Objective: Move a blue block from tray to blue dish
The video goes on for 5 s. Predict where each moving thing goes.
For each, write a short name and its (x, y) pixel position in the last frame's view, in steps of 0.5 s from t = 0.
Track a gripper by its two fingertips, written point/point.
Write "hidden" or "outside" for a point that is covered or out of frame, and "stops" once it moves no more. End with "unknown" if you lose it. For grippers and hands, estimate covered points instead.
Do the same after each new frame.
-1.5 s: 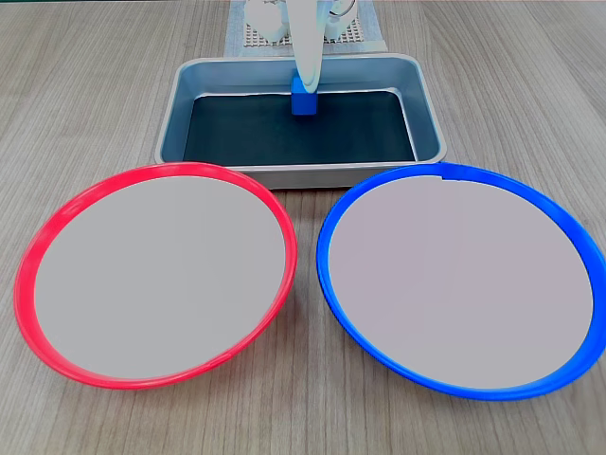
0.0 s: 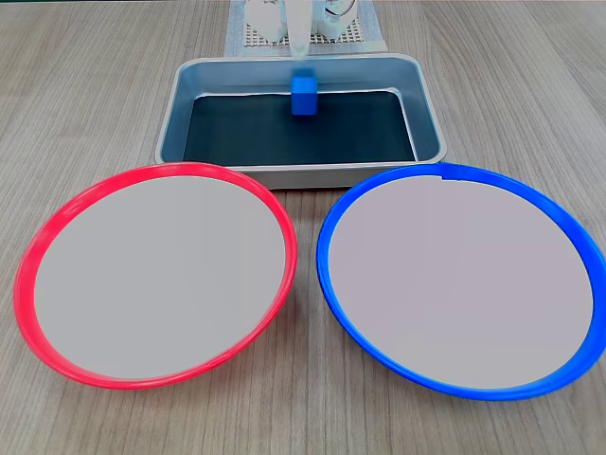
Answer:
blue block: (304, 96) (304, 96) (304, 96) (322, 92) (353, 86) (383, 80) (472, 175) (472, 282) (472, 294) stops
white robot gripper: (299, 60)/(299, 53) outside (265, 63)/(320, 57) (287, 68)/(340, 63) (323, 76)/(373, 74) (359, 85)/(405, 85) (445, 189)/(500, 183) (446, 290)/(497, 282) (438, 194)/(497, 196) (396, 59)/(400, 53) (328, 83)/(328, 76)

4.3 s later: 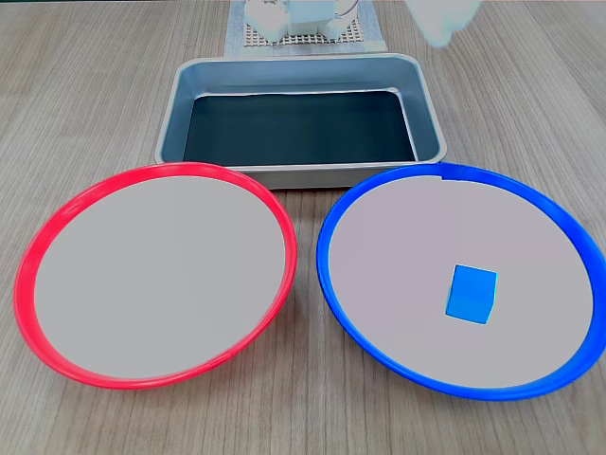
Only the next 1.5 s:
white robot gripper: (437, 46)/(444, 43) (334, 78)/(334, 69) (319, 92)/(318, 85) (321, 92)/(320, 85)

